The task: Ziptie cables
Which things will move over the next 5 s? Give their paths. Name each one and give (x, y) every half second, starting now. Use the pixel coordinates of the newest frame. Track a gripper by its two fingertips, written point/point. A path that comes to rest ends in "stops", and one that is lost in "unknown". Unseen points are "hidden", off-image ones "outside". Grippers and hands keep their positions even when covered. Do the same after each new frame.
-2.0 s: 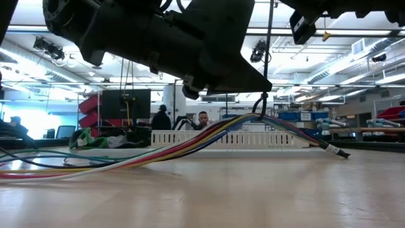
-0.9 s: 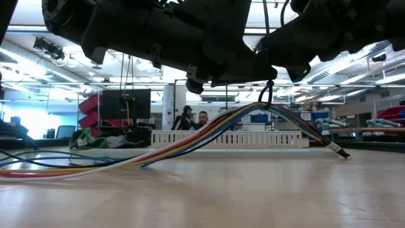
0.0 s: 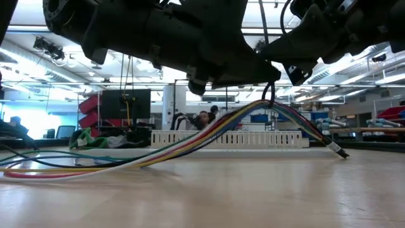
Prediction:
multicolored cable bundle: (178, 144) (178, 144) (178, 144) (178, 143) (178, 139) (177, 137) (177, 137) (180, 149) (186, 164) (196, 165) (219, 161)
black zip tie: (268, 57) (268, 55) (268, 54) (265, 52) (262, 52) (261, 51) (261, 51) (268, 61) (280, 77) (296, 91) (323, 81)
robot's left gripper: (276, 76)/(279, 75) (276, 73)/(278, 72) (275, 79)/(275, 79) (273, 85)/(273, 85) (271, 92)/(271, 92) (268, 99)/(268, 99) (268, 99)/(268, 99) (270, 87)/(275, 85) (255, 72)/(262, 67) (199, 70)/(203, 70) (131, 56)/(134, 58)
robot's right gripper: (261, 53)/(261, 53) (260, 51)/(260, 51) (259, 43)/(259, 43) (254, 30)/(254, 30) (252, 27)/(252, 27) (252, 27)/(252, 27) (252, 27)/(252, 27) (255, 38)/(255, 38) (273, 81)/(273, 81) (293, 103)/(293, 103) (319, 78)/(319, 78)

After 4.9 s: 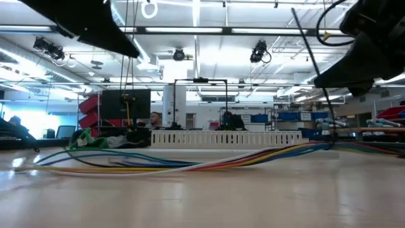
multicolored cable bundle: (218, 161) (221, 160) (215, 160) (211, 161) (214, 161) (214, 161) (213, 160) (225, 146) (233, 135) (241, 131) (253, 127)
black zip tie: (322, 84) (325, 70) (314, 79) (307, 81) (306, 80) (306, 81) (305, 78) (305, 49) (296, 34) (289, 31) (287, 25)
white slotted cable duct: (228, 139) (228, 139) (228, 139) (228, 139) (228, 139) (228, 139) (229, 139) (238, 139) (252, 141) (261, 141) (266, 142)
long white duct cover: (204, 153) (204, 153) (204, 153) (204, 153) (204, 153) (204, 153) (204, 153) (205, 153) (210, 154) (215, 154) (217, 155)
robot's left gripper: (137, 54)/(140, 55) (122, 69)/(125, 71) (147, 77)/(148, 77) (158, 97)/(158, 97) (177, 121)/(176, 122) (174, 130)/(173, 130) (174, 138)/(174, 138) (174, 140)/(174, 140) (171, 140)/(171, 140) (176, 141)/(175, 140) (186, 104)/(183, 101)
robot's right gripper: (314, 81)/(314, 81) (318, 71)/(318, 71) (307, 77)/(307, 77) (297, 79)/(297, 79) (298, 79)/(298, 79) (299, 80)/(299, 80) (299, 80)/(299, 80) (297, 34)/(297, 34) (286, 9)/(286, 9) (278, 24)/(278, 24) (283, 21)/(283, 21)

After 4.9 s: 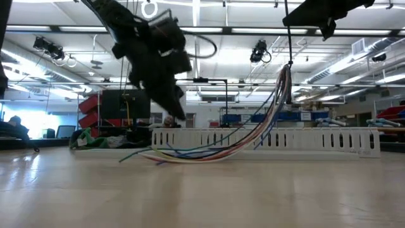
multicolored cable bundle: (254, 128) (249, 121) (250, 117) (250, 116) (250, 115) (254, 117) (258, 119) (259, 120) (262, 121) (267, 121) (267, 121)
black zip tie: (288, 25) (282, 22) (279, 19) (279, 18) (278, 18) (279, 18) (279, 18) (279, 18) (280, 19) stops
robot's left gripper: (183, 122)/(182, 121) (207, 52)/(205, 47) (240, 41)/(237, 28) (253, 47)/(249, 32) (256, 61)/(254, 47) (269, 53)/(265, 37) (272, 67)/(270, 53) (276, 66)/(276, 53) (273, 81)/(273, 67) (269, 80)/(268, 68) (270, 74)/(269, 62)
robot's right gripper: (283, 21)/(283, 21) (277, 13)/(277, 13) (275, 5)/(275, 5) (274, 1)/(274, 1) (274, 1)/(274, 1) (275, 3)/(275, 3) (275, 3)/(275, 3) (275, 3)/(275, 3) (275, 4)/(275, 4) (277, 6)/(277, 6) (277, 7)/(277, 7)

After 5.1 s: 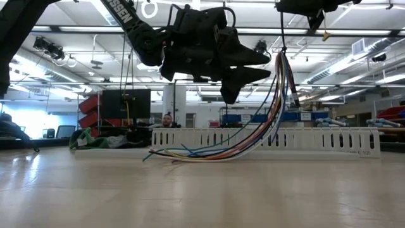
multicolored cable bundle: (267, 121) (267, 120) (268, 120) (268, 119) (266, 119) (261, 120) (258, 119) (257, 114) (245, 96) (223, 87) (204, 82)
black zip tie: (282, 22) (282, 21) (282, 21) (279, 21) (273, 23) (269, 24) (269, 24) (274, 21) (278, 12) (266, 14) (270, 25)
robot's left gripper: (270, 73)/(269, 60) (273, 71)/(273, 59) (279, 67)/(280, 54) (279, 67)/(281, 54) (281, 64)/(282, 51) (283, 60)/(284, 53) (283, 57)/(283, 56) (283, 49)/(283, 49) (265, 31)/(265, 31) (246, 32)/(246, 32) (226, 35)/(226, 35)
robot's right gripper: (277, 7)/(277, 7) (277, 6)/(277, 6) (277, 6)/(277, 6) (276, 4)/(276, 4) (265, 11)/(265, 11) (265, 12)/(265, 12) (265, 11)/(265, 11) (273, 10)/(271, 16) outside/(294, 4) (293, 20)/(290, 27) (300, 47)/(302, 48)

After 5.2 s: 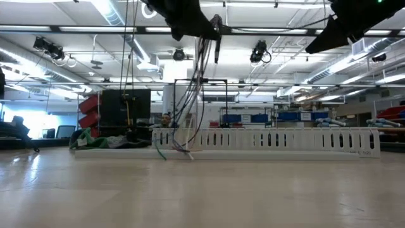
multicolored cable bundle: (196, 80) (159, 75) (125, 68) (144, 69) (164, 72) (172, 75) (173, 76) (174, 76) (176, 74) (179, 77) (193, 82)
black zip tie: (271, 30) (194, 43) (160, 68) (184, 85) (204, 81) (208, 86) (208, 87) (209, 86) (210, 85) (212, 88) (221, 95)
robot's left gripper: (219, 38)/(219, 38) (182, 44)/(182, 44) (148, 40)/(148, 40) (165, 54)/(165, 54) (183, 59)/(183, 59) (188, 66)/(188, 66) (190, 67)/(190, 67) (191, 67)/(191, 67) (192, 67)/(192, 67) (195, 65)/(194, 67) (187, 69)/(185, 75)
robot's right gripper: (306, 49)/(308, 50) (310, 46)/(311, 48) (306, 46)/(307, 49) (276, 30)/(279, 36) (257, 44)/(255, 46) (252, 53)/(251, 52) (244, 57)/(244, 55) (243, 59)/(243, 56) (238, 65)/(239, 62) (241, 63)/(241, 63) (261, 61)/(261, 61)

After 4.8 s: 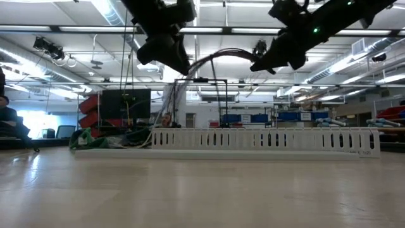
multicolored cable bundle: (183, 82) (208, 82) (222, 83) (228, 83) (228, 84) (221, 80) (208, 74) (197, 68) (191, 68) (187, 72) (189, 80)
black zip tie: (217, 93) (227, 97) (242, 97) (261, 95) (260, 95) (257, 93) (251, 89) (246, 86) (245, 87) (246, 89) (252, 91)
robot's left gripper: (190, 68)/(188, 73) (222, 40)/(221, 34) (229, 76)/(231, 67) (233, 81)/(237, 75) (239, 84)/(243, 77) (242, 88)/(245, 84) (229, 91)/(229, 91) (211, 68)/(211, 68) (199, 75)/(199, 75) (195, 77)/(195, 77) (198, 88)/(198, 88)
robot's right gripper: (250, 68)/(250, 67) (265, 60)/(265, 60) (270, 51)/(270, 51) (271, 52)/(271, 52) (271, 53)/(271, 52) (269, 52)/(269, 52) (270, 52)/(270, 52) (276, 48)/(276, 48) (273, 49)/(273, 49) (273, 51)/(273, 51) (271, 49)/(271, 49)

